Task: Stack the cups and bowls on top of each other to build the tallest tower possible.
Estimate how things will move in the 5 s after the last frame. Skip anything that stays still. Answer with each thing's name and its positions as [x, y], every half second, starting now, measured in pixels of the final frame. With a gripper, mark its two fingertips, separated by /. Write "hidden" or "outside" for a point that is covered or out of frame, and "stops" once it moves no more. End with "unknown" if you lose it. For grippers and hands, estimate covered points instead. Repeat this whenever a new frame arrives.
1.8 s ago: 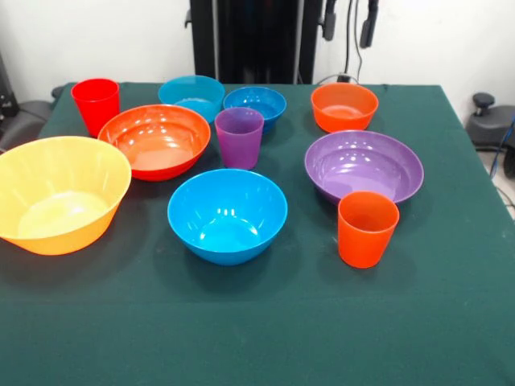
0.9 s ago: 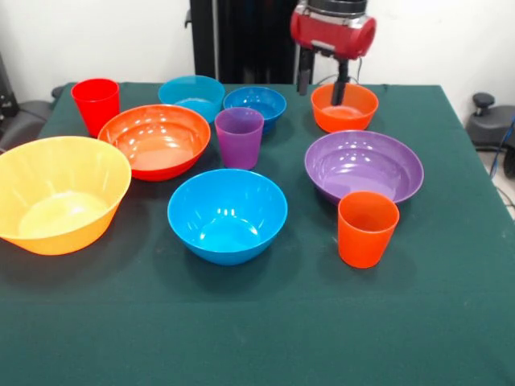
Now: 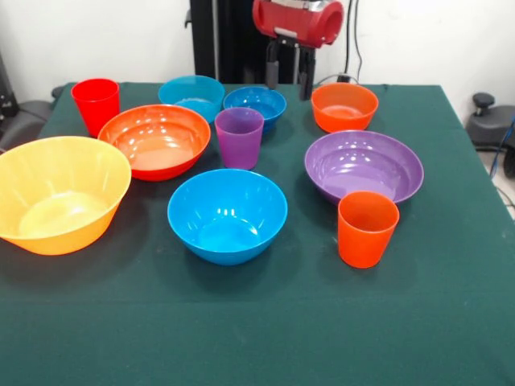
gripper: [301, 99]/[277, 90] [320, 93]/[293, 85] [330, 93]/[303, 86] [330, 84]/[303, 78] [339, 85]/[312, 78] [347, 109]/[321, 102] [331, 116]/[307, 108] [327, 120]/[303, 111] [321, 120]/[297, 111] [313, 117]/[290, 108] [291, 124]/[269, 115]

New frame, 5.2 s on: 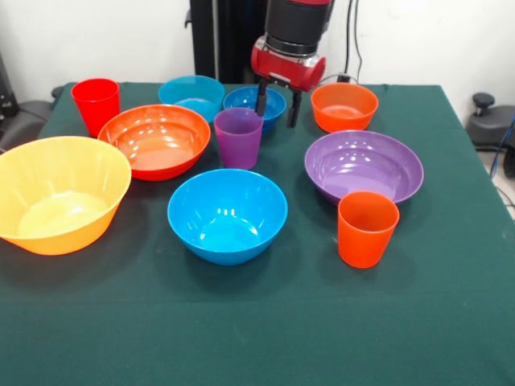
gripper: [288, 126]/[266, 117] [286, 126]/[264, 117] [285, 127]/[263, 118] [290, 130]/[267, 122] [308, 129]/[283, 122] [312, 129]/[287, 123] [312, 128]/[287, 121] [311, 113]/[285, 107] [311, 108]/[285, 101] stops

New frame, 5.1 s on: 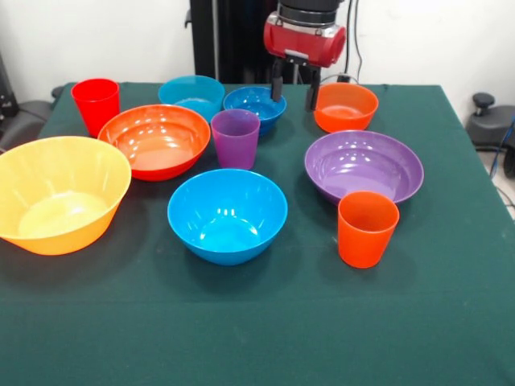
gripper: [307, 110]/[282, 103] [302, 115]/[278, 107] [293, 125]/[269, 117] [280, 119]/[257, 110] [273, 117]/[250, 107] [272, 119]/[249, 109] [270, 131]/[247, 121] [269, 137]/[247, 128] [269, 144]/[247, 135] [265, 148]/[243, 139] [257, 151]/[236, 143]

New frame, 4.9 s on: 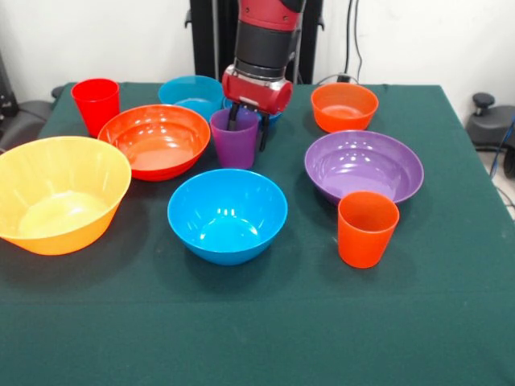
purple cup: [234, 138] [233, 138] [237, 136] [247, 134] stops
gripper: [258, 150]/[237, 142] [258, 153]/[237, 146] [280, 144]/[258, 138] [293, 130]/[271, 123] [302, 121]/[279, 113] [302, 119]/[279, 111] [309, 121]/[286, 112] [338, 127]/[314, 120] [380, 129]/[354, 124] [421, 125]/[394, 120] [434, 121]/[409, 115]

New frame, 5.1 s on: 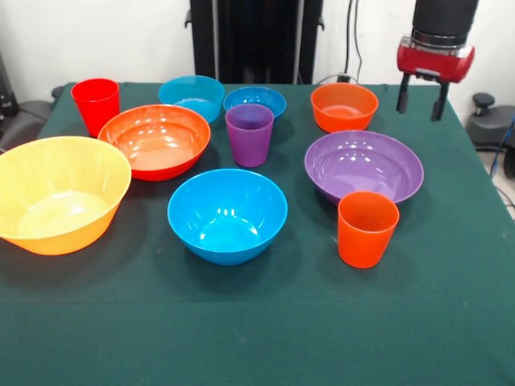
gripper: [433, 121]/[408, 114] [410, 111]/[387, 102] [389, 111]/[367, 101] [385, 114]/[362, 104] [391, 126]/[368, 116] [397, 128]/[375, 119] [389, 121]/[368, 111] [381, 118]/[361, 108] [377, 115]/[357, 104] [377, 124]/[358, 114] [377, 125]/[361, 116]

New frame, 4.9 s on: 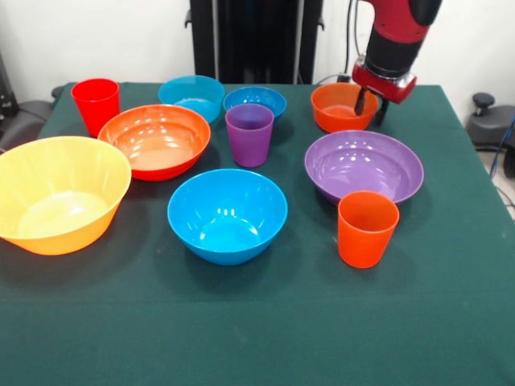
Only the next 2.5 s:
small orange bowl: [344, 107] [353, 90] [360, 23] [311, 1] hidden [138, 3]
gripper: [377, 125]/[359, 115] [371, 115]/[371, 115] [392, 54]/[392, 54] [348, 8]/[348, 8] [226, 0]/[226, 0] [135, 33]/[135, 33]

